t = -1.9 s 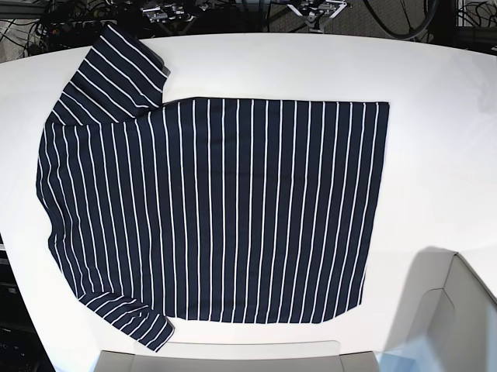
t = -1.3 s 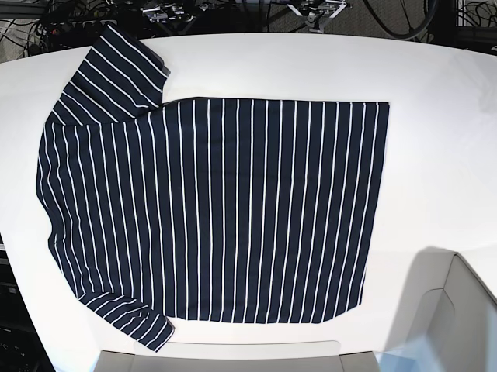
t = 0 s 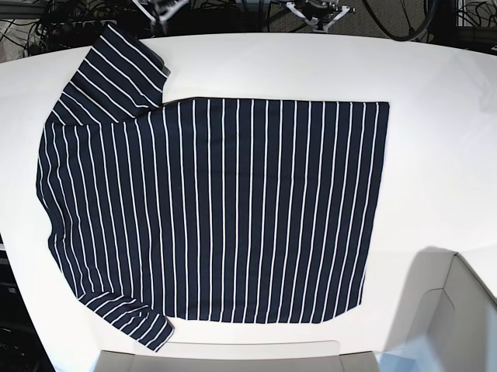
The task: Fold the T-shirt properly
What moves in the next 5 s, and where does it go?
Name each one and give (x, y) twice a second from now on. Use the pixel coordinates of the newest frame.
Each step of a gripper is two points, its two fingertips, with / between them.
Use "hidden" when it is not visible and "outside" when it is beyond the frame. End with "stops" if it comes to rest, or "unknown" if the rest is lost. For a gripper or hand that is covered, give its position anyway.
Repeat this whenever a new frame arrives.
left gripper: (155, 8)/(162, 8) outside outside outside (63, 34)/(70, 34) (67, 52)/(76, 54) (91, 65)/(99, 66) (115, 74)/(121, 74) (92, 83)/(99, 83) (87, 85)/(93, 85) (86, 86)/(93, 86)
right gripper: (317, 15)/(323, 15) outside outside outside outside outside outside outside (368, 95)/(384, 91) (374, 102)/(386, 100) (380, 111)/(387, 111)

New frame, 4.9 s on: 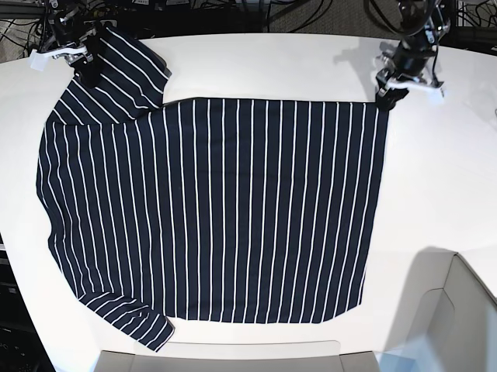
navy T-shirt with white stripes: (201, 202) (201, 202) (206, 197) (224, 181) (228, 177) (225, 188) (222, 206) (222, 212) (223, 215) stops
left gripper: (86, 86)/(92, 86) (87, 86)/(93, 85) (85, 84)/(91, 83) (75, 79)/(80, 78) (78, 90)/(83, 88) (78, 124)/(83, 121) (66, 160)/(71, 158) (71, 189)/(77, 186) (82, 205)/(87, 202) (89, 211)/(94, 208) (90, 207)/(96, 204)
right gripper: (381, 109)/(388, 109) (377, 117)/(384, 117) (379, 116)/(385, 116) (397, 91)/(403, 92) (406, 104)/(412, 105) (402, 136)/(408, 138) (394, 157)/(400, 159) (394, 178)/(399, 180) (392, 187)/(398, 189) (388, 190)/(393, 193) (379, 190)/(385, 193)

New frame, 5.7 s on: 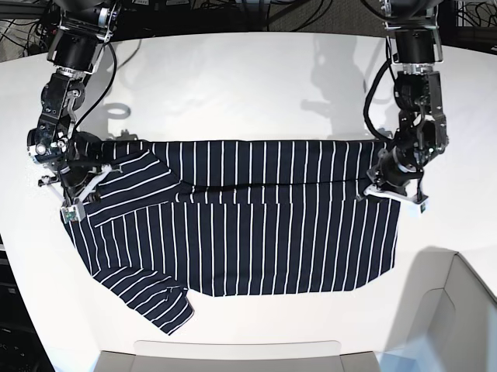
navy T-shirt with white stripes: (224, 219) (229, 206) (234, 193) (242, 179) (251, 165) (255, 160) (259, 155) (261, 152) (263, 150) stops
left gripper: (92, 202)/(97, 199) (98, 175)/(104, 172) (105, 148)/(110, 145) (108, 136)/(113, 133) (109, 133)/(114, 130) (112, 127)/(118, 124) (121, 115)/(127, 112) (126, 106)/(131, 103) (105, 157)/(112, 154) (117, 222)/(126, 216) (122, 201)/(128, 197)
right gripper: (367, 189)/(373, 192) (382, 166)/(387, 168) (396, 142)/(402, 143) (406, 109)/(412, 110) (413, 70)/(420, 71) (410, 96)/(417, 98) (404, 97)/(411, 99) (400, 98)/(406, 100) (412, 98)/(418, 101) (414, 113)/(420, 116) (414, 116)/(420, 118)

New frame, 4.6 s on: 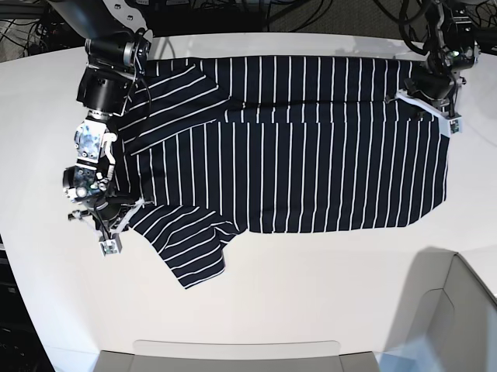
left gripper: (119, 230)/(127, 225) (121, 193)/(128, 189) (107, 185)/(118, 181) (76, 267)/(99, 258) (99, 256)/(118, 251) (121, 245)/(136, 244) (136, 244)/(149, 242) (147, 247)/(160, 241) (151, 246)/(165, 241) stops
right gripper: (414, 115)/(420, 118) (414, 116)/(420, 119) (414, 121)/(421, 123) (414, 128)/(421, 130) (408, 127)/(417, 129) (402, 127)/(413, 129) (402, 133)/(413, 135) (403, 143)/(415, 145) (412, 166)/(423, 169) (424, 193)/(433, 199) (424, 207)/(431, 213)

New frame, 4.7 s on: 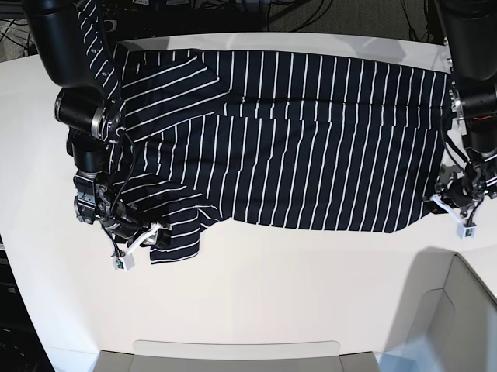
navy T-shirt with white stripes: (261, 143) (261, 143) (261, 143) (263, 143) (264, 143) (264, 140) (265, 129) (265, 118) (265, 110) (263, 105) (262, 101)
left gripper: (154, 244)/(168, 239) (154, 244)/(164, 240) (154, 244)/(161, 241) (152, 246)/(159, 243) (145, 254)/(152, 251) (136, 258)/(142, 254) (129, 227)/(135, 223) (122, 196)/(128, 192) (118, 165)/(124, 161) (121, 134)/(127, 131) (125, 116)/(131, 113)
right gripper: (429, 206)/(437, 212) (419, 208)/(426, 214) (414, 209)/(419, 215) (427, 205)/(433, 210) (435, 200)/(440, 204) (439, 191)/(444, 195) (443, 172)/(448, 177) (447, 154)/(453, 158) (449, 136)/(455, 141) (449, 119)/(454, 124) (445, 106)/(450, 110)

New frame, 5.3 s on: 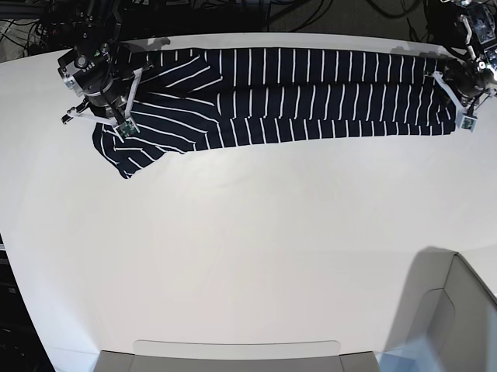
navy T-shirt with white stripes: (262, 99) (262, 99) (259, 99) (258, 99) (258, 99) (258, 98) (262, 105) (267, 113) (264, 118) stops
right gripper: (441, 99)/(447, 104) (458, 90)/(465, 96) (466, 97)/(474, 100) (456, 100)/(463, 106) (451, 97)/(459, 104) (452, 106)/(459, 113) (452, 124)/(459, 131) (453, 144)/(459, 151) (441, 161)/(447, 167) (439, 162)/(444, 168) (445, 158)/(450, 164)

